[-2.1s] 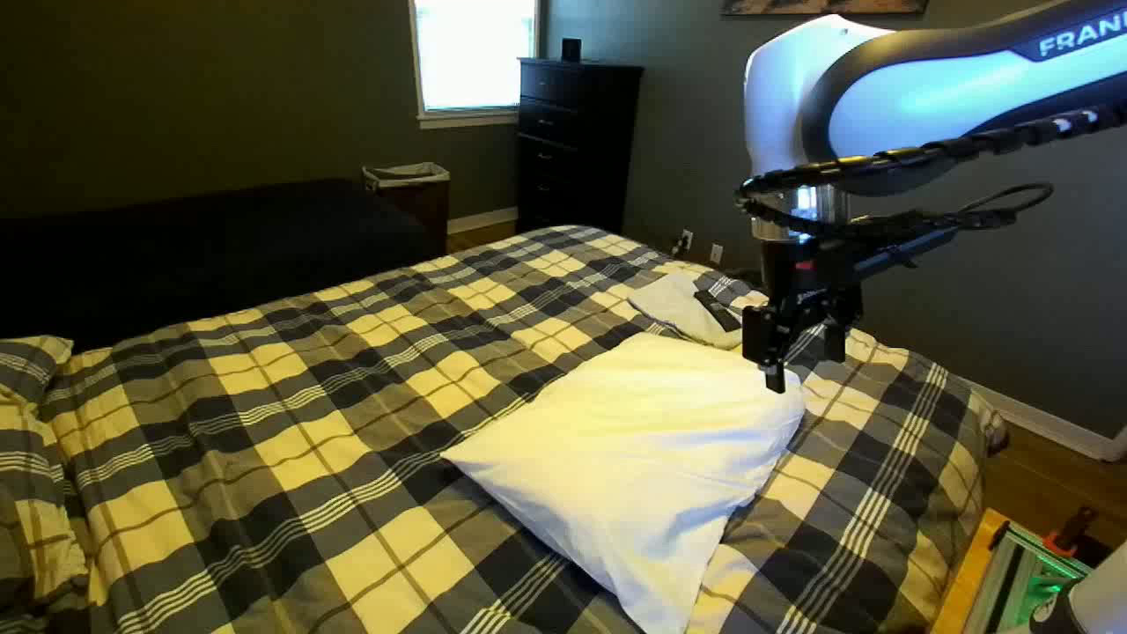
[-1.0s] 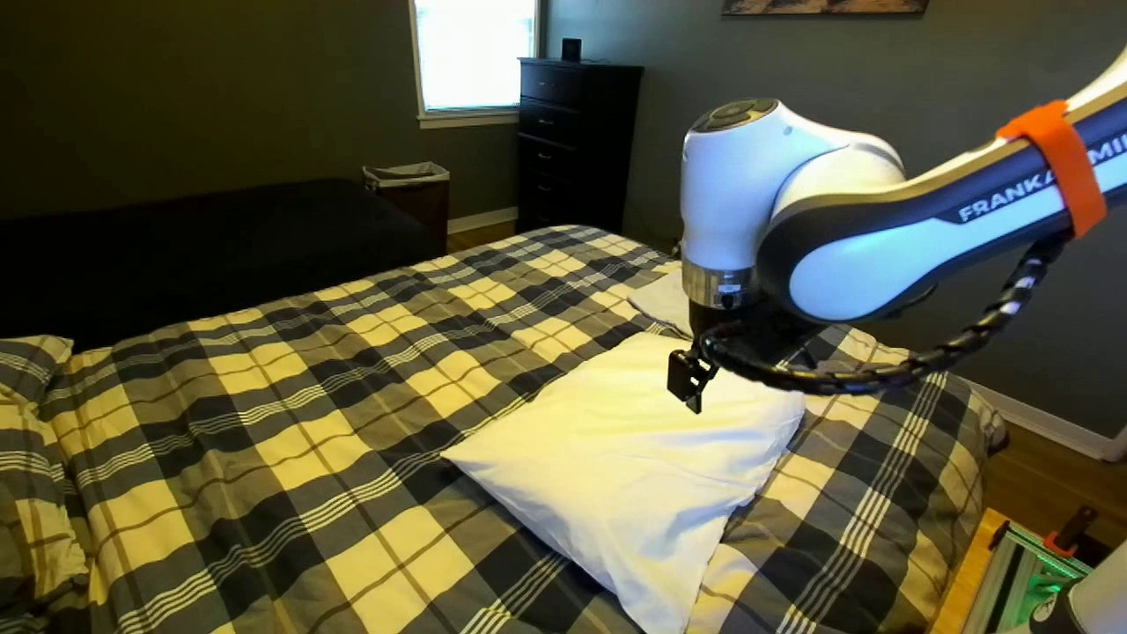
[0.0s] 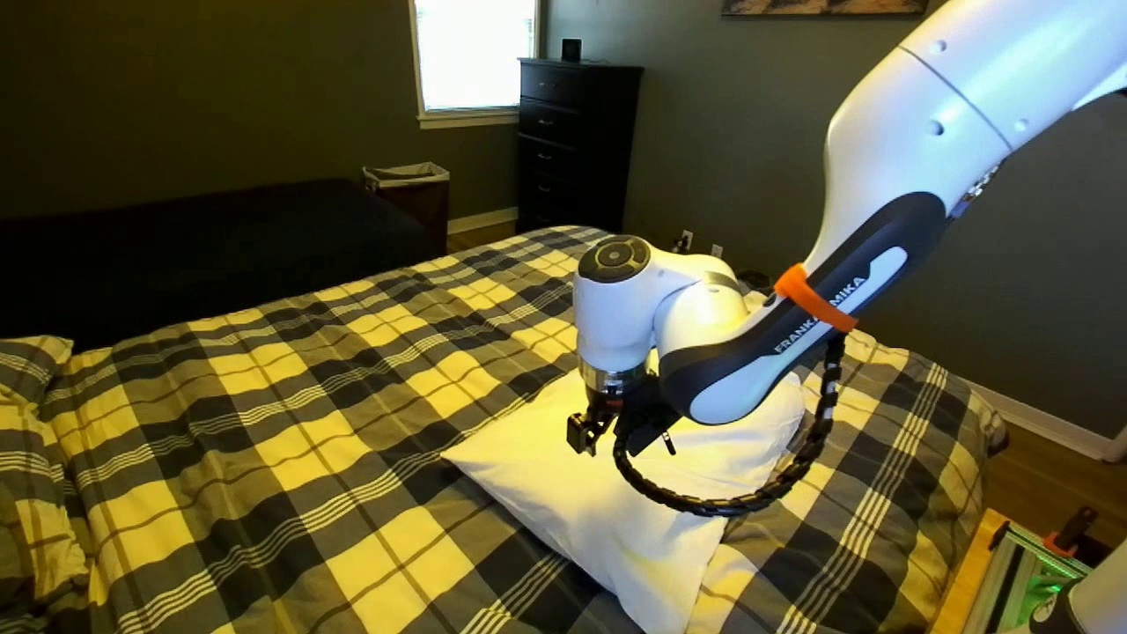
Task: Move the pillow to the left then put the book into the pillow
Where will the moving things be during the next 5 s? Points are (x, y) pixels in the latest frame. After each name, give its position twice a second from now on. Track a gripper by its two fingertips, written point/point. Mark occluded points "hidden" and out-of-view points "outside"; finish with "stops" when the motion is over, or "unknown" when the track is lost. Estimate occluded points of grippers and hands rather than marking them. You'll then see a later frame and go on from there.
white pillow: (637, 458) (637, 458) (637, 458) (637, 458) (636, 459) (633, 458) (625, 462) (606, 478) (587, 494) (575, 504) (572, 505)
gripper: (632, 415)/(591, 449) (624, 417)/(583, 451) (629, 433)/(590, 469) (608, 450)/(570, 485) (590, 462)/(556, 494) (571, 476)/(557, 489) (555, 477)/(551, 481) (525, 486)/(522, 491) (493, 514)/(490, 520) (476, 529)/(470, 541) (500, 460)/(471, 498)

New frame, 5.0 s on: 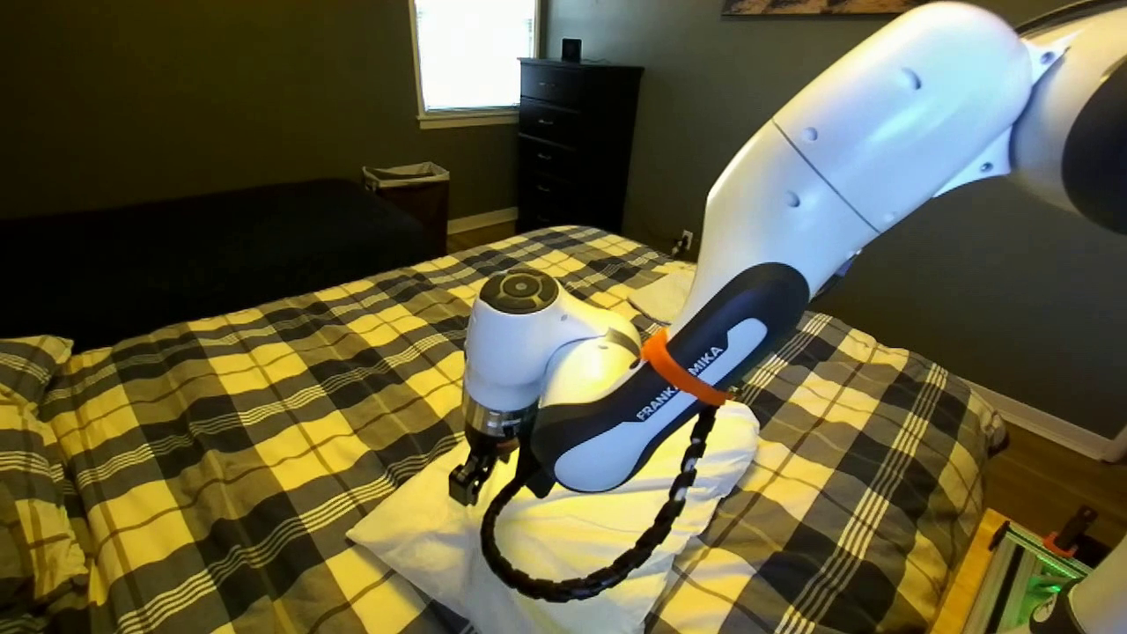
gripper: (500, 460)/(471, 498) (580, 379)/(540, 415) (623, 364)/(583, 395) (632, 358)/(592, 387) (680, 327)/(646, 355) (711, 342)/(683, 370) (722, 343)/(694, 369) (733, 346)/(706, 371) (736, 357)/(712, 382) (721, 366)/(696, 389) (712, 377)/(686, 398)

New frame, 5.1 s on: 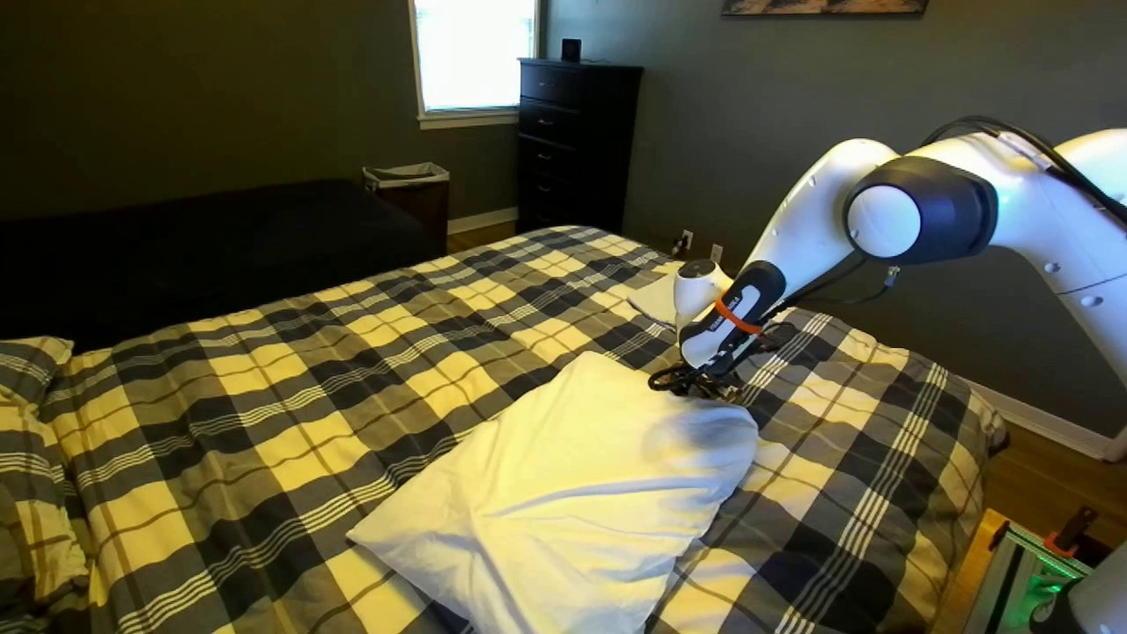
paperback book: (703, 386) (703, 387) (703, 387) (704, 385) (707, 376) (708, 365) (691, 360) (660, 361) (635, 376) (622, 389) (620, 391)
gripper: (711, 378)/(686, 399) (707, 380)/(682, 401) (704, 381)/(684, 401) (699, 380)/(686, 392) (706, 371)/(696, 380) (710, 357)/(700, 366) (688, 349)/(678, 358) (659, 347)/(649, 356) (635, 359)/(622, 374) (647, 317)/(621, 340) (660, 290)/(634, 310)

